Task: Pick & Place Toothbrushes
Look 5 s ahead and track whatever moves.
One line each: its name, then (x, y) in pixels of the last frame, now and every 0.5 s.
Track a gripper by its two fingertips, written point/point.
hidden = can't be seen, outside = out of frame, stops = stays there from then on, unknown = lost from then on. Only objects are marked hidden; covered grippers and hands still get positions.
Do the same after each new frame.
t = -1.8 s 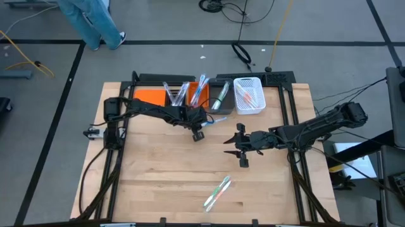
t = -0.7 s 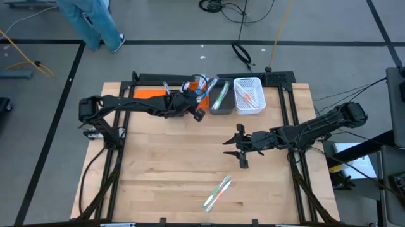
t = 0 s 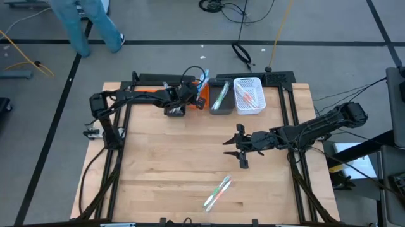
robot's left gripper: (195, 95)/(196, 95) (196, 97)/(196, 97) (196, 100)/(197, 100) (194, 99)/(200, 102) (197, 98)/(203, 101) (200, 111)/(206, 116) (204, 144)/(207, 150) (199, 169)/(202, 176) (203, 185)/(206, 192) (206, 191)/(209, 197) (207, 192)/(210, 199)

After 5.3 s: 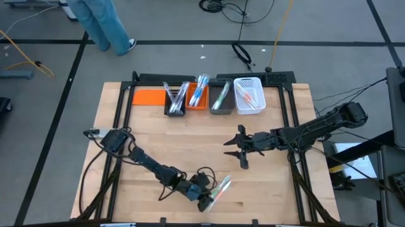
green wrapped toothbrush: (216, 191) (224, 195) (217, 178) (216, 168) (202, 171) (202, 172) (201, 172) (201, 172) (201, 172) (201, 166) (202, 152)
orange wrapped toothbrush: (218, 196) (226, 206) stops
robot's left gripper: (209, 194)/(212, 200) (212, 199)/(212, 199) (209, 186)/(209, 186) (207, 171)/(207, 171) (203, 168)/(203, 168) (203, 170)/(203, 172) (200, 164)/(204, 171) (200, 164)/(204, 171) (201, 165)/(203, 168) (201, 161)/(201, 162) (203, 149)/(203, 149)

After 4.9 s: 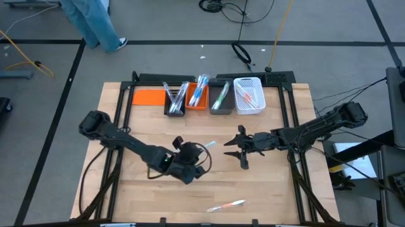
green wrapped toothbrush: (200, 152) (208, 153) (212, 155) (213, 155) (214, 156) (214, 149) (214, 140) (214, 124) (220, 110) (226, 96) (224, 99)
robot's left gripper: (202, 150)/(202, 150) (210, 151)/(210, 152) (214, 154)/(214, 154) (215, 153)/(215, 154) (215, 153)/(216, 157) (214, 151)/(217, 159) (207, 149)/(211, 160) (205, 153)/(208, 165) (206, 150)/(209, 161) (207, 145)/(211, 156) (209, 144)/(213, 155)
robot's right gripper: (224, 153)/(224, 145) (223, 158)/(222, 150) (218, 158)/(217, 150) (216, 151)/(216, 150) (216, 151)/(216, 151) (216, 152)/(216, 151) (216, 144)/(216, 144) (215, 119)/(215, 119) (224, 91)/(224, 91) (233, 84)/(233, 84) (229, 87)/(230, 87)

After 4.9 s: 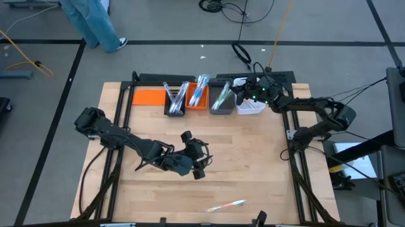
robot's left gripper: (209, 144)/(213, 155) (209, 144)/(213, 155) (209, 144)/(213, 155) (209, 144)/(213, 155) (209, 144)/(213, 155) (210, 141)/(214, 152) (211, 137)/(215, 148) (210, 138)/(214, 149) (208, 151)/(211, 162) (204, 164)/(205, 176) (202, 169)/(204, 180)
robot's right gripper: (230, 86)/(230, 86) (227, 90)/(227, 90) (227, 91)/(228, 91) (227, 92)/(229, 90) (227, 86)/(231, 83) (227, 84)/(231, 81) (223, 79)/(229, 73) (223, 86)/(230, 81) (212, 112)/(214, 105) (214, 156)/(212, 146) (230, 192)/(226, 181)

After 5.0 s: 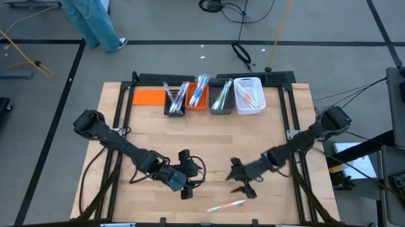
orange wrapped toothbrush: (226, 206) (226, 206) (226, 206) (226, 206) (225, 194) (225, 183) (225, 172) (224, 168) (222, 168) (218, 166) (211, 162)
robot's left gripper: (202, 169)/(204, 180) (203, 167)/(204, 179) (203, 167)/(204, 179) (203, 167)/(205, 179) (204, 168)/(205, 179) (206, 168)/(208, 179) (210, 164)/(212, 176) (218, 161)/(220, 174) (219, 165)/(220, 165) (218, 164)/(218, 164) (217, 160)/(217, 161)
robot's right gripper: (230, 191)/(225, 180) (241, 204)/(237, 192) (238, 212)/(235, 203) (235, 207)/(233, 199) (234, 204)/(233, 202) (234, 183)/(234, 181) (234, 175)/(234, 173) (231, 170)/(232, 168) (231, 170)/(231, 169) (228, 172)/(229, 166) (215, 167)/(215, 157)

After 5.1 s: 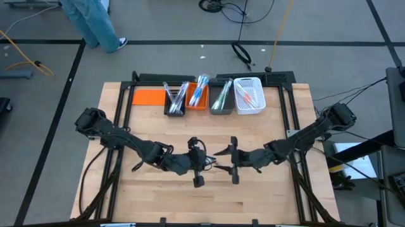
orange wrapped toothbrush: (210, 161) (209, 161) (208, 161) (208, 161) (209, 161) (213, 156) (228, 133) (239, 106) (247, 92) stops
robot's left gripper: (216, 160)/(216, 161) (214, 159)/(214, 159) (214, 159)/(214, 159) (214, 158)/(214, 159) (214, 157)/(215, 162) (205, 149)/(208, 161) (193, 149)/(196, 160) (193, 149)/(197, 160) (193, 149)/(197, 160) (195, 147)/(197, 159) (196, 143)/(199, 154)
robot's right gripper: (214, 166)/(214, 155) (213, 167)/(212, 157) (211, 165)/(210, 159) (210, 162)/(210, 161) (210, 160)/(210, 159) (213, 155)/(213, 155) (225, 134)/(225, 133) (239, 106)/(239, 105) (247, 91)/(248, 90) (249, 86)/(250, 86) (246, 89)/(247, 88)

